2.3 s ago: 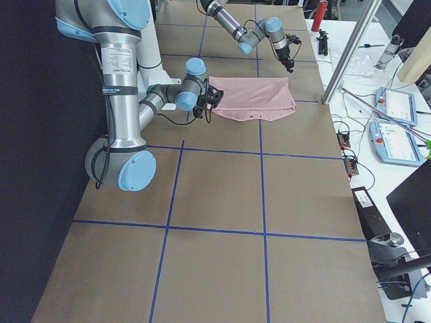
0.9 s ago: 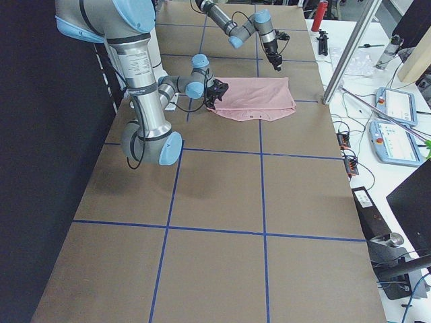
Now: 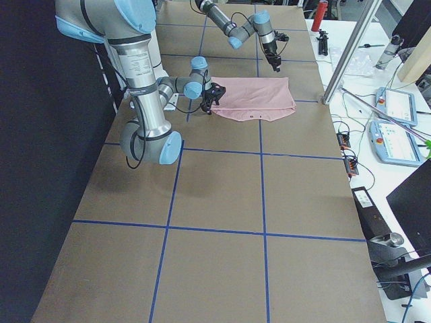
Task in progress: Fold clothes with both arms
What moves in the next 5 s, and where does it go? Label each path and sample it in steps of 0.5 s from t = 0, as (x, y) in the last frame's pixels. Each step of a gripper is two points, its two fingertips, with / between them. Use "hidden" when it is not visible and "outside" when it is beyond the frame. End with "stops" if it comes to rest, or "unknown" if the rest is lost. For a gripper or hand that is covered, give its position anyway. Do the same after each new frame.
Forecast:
robot's left gripper: (275, 72)/(278, 73) (274, 72)/(277, 73) (274, 72)/(276, 73) (270, 73)/(273, 74) (234, 76)/(237, 77) (213, 77)/(217, 79) (208, 78)/(212, 81) (206, 76)/(211, 79) (205, 76)/(209, 79) (205, 77)/(208, 80) (205, 79)/(205, 79)
robot's right gripper: (217, 106)/(211, 114) (219, 107)/(213, 114) (219, 108)/(218, 109) (218, 106)/(218, 106) (211, 103)/(211, 103) stops

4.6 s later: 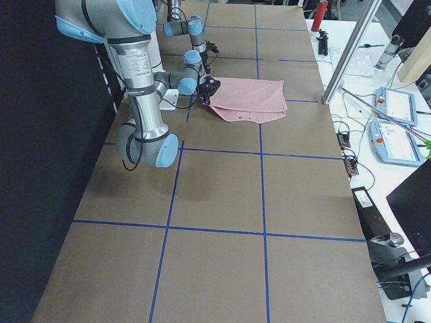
pink shirt: (247, 99) (247, 99) (248, 98) (250, 99) (252, 100) (255, 100) stops
robot's left gripper: (205, 77)/(208, 80) (205, 79)/(205, 79) (202, 63)/(202, 63) (228, 57)/(228, 57) (253, 65)/(253, 66) (274, 71)/(276, 73) (270, 58)/(274, 64) (268, 34)/(267, 39) outside/(257, 4) outside outside
robot's right gripper: (209, 104)/(209, 104) (209, 103)/(209, 103) (209, 95)/(209, 95) (232, 86)/(232, 87) (259, 92)/(259, 92) (284, 106)/(283, 110) (292, 110)/(288, 122) (298, 138)/(297, 155) (282, 181)/(286, 202) (272, 195)/(279, 219) (236, 197)/(240, 221)

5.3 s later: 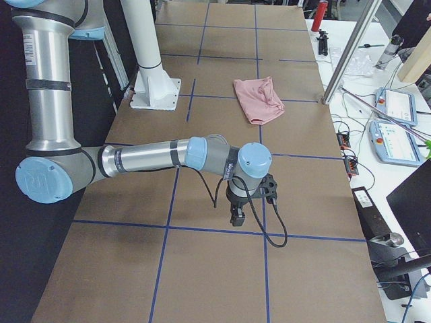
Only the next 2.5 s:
robot's left gripper: outside outside/(239, 1) outside/(235, 2) outside/(234, 2) stops
robot's right gripper: (230, 196)/(233, 221) (230, 196)/(234, 220) (226, 198)/(232, 221) (228, 194)/(235, 216) (233, 196)/(240, 218) (234, 203)/(241, 225)

